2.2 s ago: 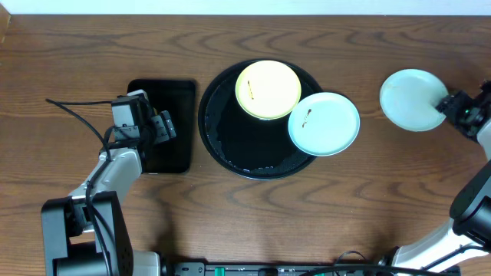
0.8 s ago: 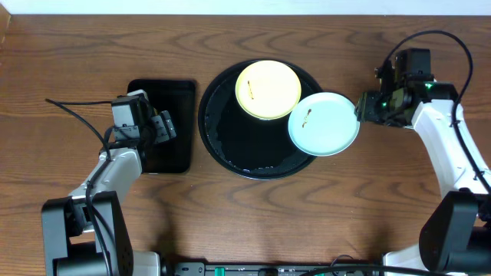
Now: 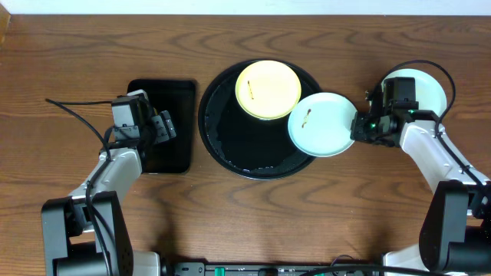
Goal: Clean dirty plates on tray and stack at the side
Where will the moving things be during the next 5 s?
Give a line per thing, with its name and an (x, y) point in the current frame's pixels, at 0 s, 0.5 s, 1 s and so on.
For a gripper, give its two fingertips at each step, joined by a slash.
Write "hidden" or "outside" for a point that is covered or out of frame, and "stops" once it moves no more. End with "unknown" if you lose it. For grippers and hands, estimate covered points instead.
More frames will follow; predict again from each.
light blue plate: (323, 124) (318, 119) (297, 124) stops
robot's left gripper: (140, 126)/(168, 118) (140, 126)/(168, 118) (140, 126)/(168, 118) (146, 125)/(174, 117) (147, 136)/(173, 125) (145, 143)/(163, 135) (132, 120)/(154, 111) (137, 119)/(161, 115) (150, 136)/(167, 133) (150, 132)/(170, 128) (155, 114)/(156, 114)
robot's right gripper: (355, 130)/(355, 130) (355, 115)/(355, 115) (332, 115)/(332, 115) stops

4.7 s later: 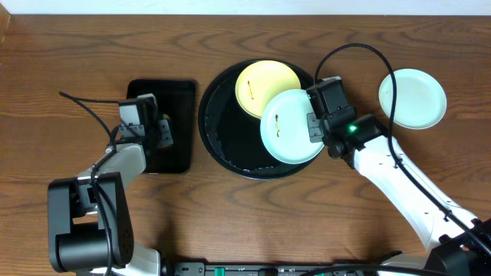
light blue plate: (294, 126) (294, 126) (294, 125) (294, 125) (294, 125) (292, 126) (288, 131) (283, 139) (278, 146) stops
yellow-green sponge: (159, 132) (149, 110) (142, 93) (142, 95) (145, 95) (147, 94) (149, 91) (179, 95) (228, 103) (255, 143) (265, 151)
robot's left gripper: (158, 127)/(162, 126) (145, 96)/(146, 96) (139, 92)/(141, 91) (139, 95)/(141, 95) (145, 97)/(146, 97) (141, 95)/(142, 95) (146, 94)/(148, 94) (169, 80)/(170, 80) (229, 103)/(231, 103) (255, 142)/(256, 143) (264, 148)/(266, 148)
robot's right gripper: (328, 117)/(328, 117) (328, 117)/(328, 117) (328, 117)/(328, 117) (329, 118)/(329, 118) (329, 118)/(329, 118) (329, 118)/(329, 118) (320, 128)/(320, 128) (318, 133)/(318, 133) (311, 143)/(311, 143) stops

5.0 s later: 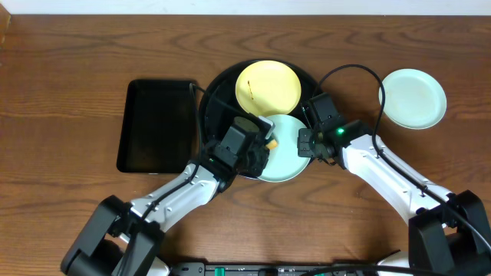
light blue plate: (277, 148) (279, 147) (281, 146) (282, 146) (282, 146) (282, 145) (282, 145) (281, 146) (283, 129) (282, 108) (280, 86)
yellow-green sponge: (265, 151) (267, 149) (270, 147) (270, 144) (270, 139) (270, 135) (272, 130) (285, 104) (220, 105) (174, 114) (166, 133)
robot's left gripper: (264, 148)/(266, 148) (267, 147)/(268, 148) (271, 144)/(272, 145) (270, 141)/(271, 141) (271, 133)/(272, 134) (269, 128)/(270, 129) (272, 122)/(273, 123) (283, 97)/(285, 98) (229, 83)/(231, 83) (163, 116)/(164, 115) (166, 129)/(168, 129)
robot's right gripper: (311, 144)/(311, 144) (311, 144)/(311, 144) (315, 142)/(315, 142) (315, 142)/(315, 142) (316, 143)/(316, 143) (316, 143)/(316, 143) (316, 143)/(316, 143) (314, 143)/(314, 143) (315, 138)/(315, 138) (314, 96)/(314, 96) (303, 85)/(303, 85)

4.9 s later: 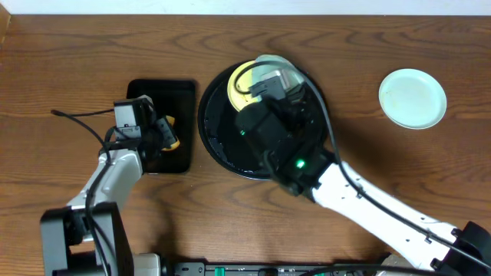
light blue plate: (279, 86) (283, 85) (281, 89) (305, 95) (314, 107) (304, 119) (300, 120) (299, 118) (300, 115) (304, 113) (287, 113)
robot's right gripper: (305, 85)/(305, 85) (305, 85)/(305, 85) (302, 86)/(302, 86) (329, 95)/(329, 95) (336, 106)/(336, 106) (312, 116)/(312, 116) (306, 113)/(306, 113) (310, 107)/(310, 107) (307, 108)/(307, 108) (311, 105)/(311, 105) (316, 101)/(316, 101)

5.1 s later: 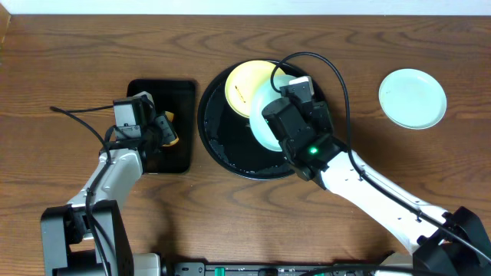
light blue plate: (282, 113) (289, 113) (296, 113) (411, 84) (419, 98) stops
yellow plate: (258, 90) (258, 90) (258, 90) (258, 90) (258, 90) (258, 90) (258, 90) (255, 90) (265, 106) (271, 118) (272, 122)
robot's left gripper: (165, 125)/(166, 125) (165, 125)/(166, 125) (165, 125)/(166, 125) (165, 125)/(166, 125) (165, 125)/(166, 125) (164, 127)/(167, 126) (164, 125)/(167, 124) (164, 125)/(167, 124) (164, 128)/(167, 126) (157, 133)/(175, 125) (150, 139)/(169, 131)
robot's right gripper: (312, 102)/(312, 102) (309, 108)/(309, 108) (335, 103)/(335, 103) (452, 94)/(454, 96) (429, 86)/(447, 97) (314, 98)/(340, 95) (294, 72)/(316, 68) (280, 89)/(287, 87) (295, 99)/(295, 99) (305, 115)/(305, 115) (303, 118)/(303, 118)

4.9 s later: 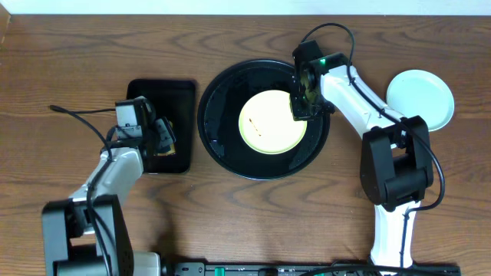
yellow-green sponge: (163, 138) (158, 124) (149, 104) (140, 80) (140, 80) (139, 82) (142, 82) (152, 81) (174, 86) (197, 92) (228, 110)
robot's left gripper: (150, 136)/(169, 127) (158, 129)/(160, 129) (142, 95)/(144, 94) (133, 76)/(135, 75) (133, 74)/(135, 74) (134, 81)/(136, 81) (137, 78)/(139, 78) (148, 78)/(150, 78) (134, 83)/(135, 83) (174, 86)/(176, 86) (241, 111)/(242, 110)

